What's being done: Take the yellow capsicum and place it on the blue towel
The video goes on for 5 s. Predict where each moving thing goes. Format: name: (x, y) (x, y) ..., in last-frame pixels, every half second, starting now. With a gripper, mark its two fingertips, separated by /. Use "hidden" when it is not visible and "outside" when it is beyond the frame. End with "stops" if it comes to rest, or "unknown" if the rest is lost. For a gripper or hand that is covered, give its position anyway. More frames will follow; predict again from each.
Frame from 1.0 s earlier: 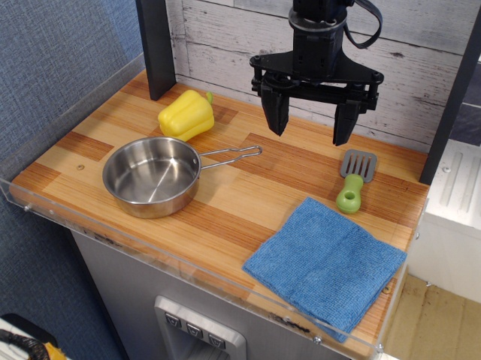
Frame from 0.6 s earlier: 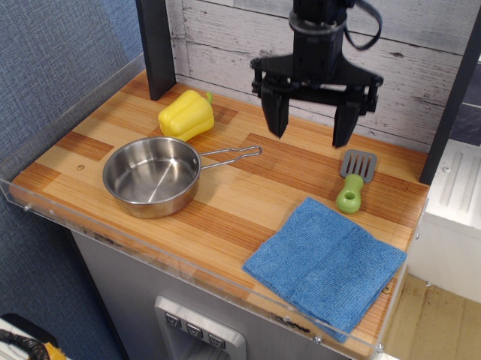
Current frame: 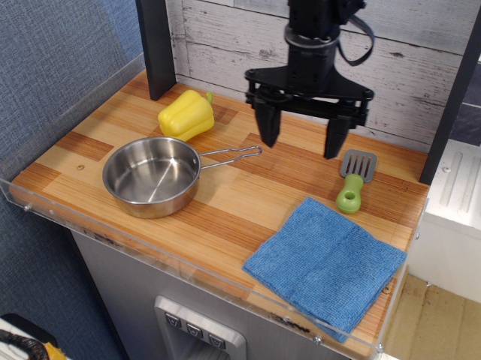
yellow capsicum: (186, 116) (186, 116) (187, 117) (187, 117) (188, 118) (202, 125) (203, 126) (195, 126) (198, 130) (198, 123) (207, 91)
black robot gripper: (269, 146)/(330, 158) (221, 129)/(278, 135) (207, 120)/(259, 126) (194, 112)/(239, 117) (181, 103)/(220, 108) (172, 117)/(211, 122) (171, 119)/(210, 125) (170, 129)/(210, 139) (174, 146)/(216, 156) (175, 141)/(216, 150) (185, 116)/(229, 121)

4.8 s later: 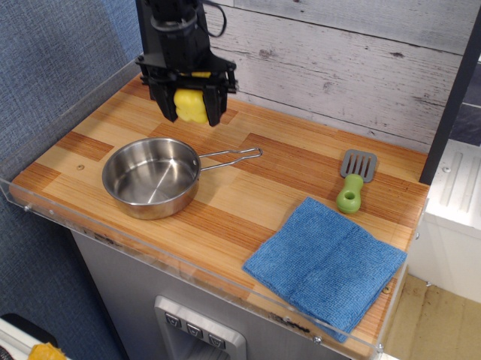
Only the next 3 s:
yellow capsicum: (193, 98) (229, 81) (281, 137) (277, 195) (284, 232) (301, 244) (306, 242)
black robot gripper: (172, 121)/(213, 126) (205, 108)/(253, 114) (250, 160)/(304, 175) (243, 214)/(297, 235) (248, 248)/(301, 273) (266, 258)/(318, 283) (267, 255)/(324, 280)

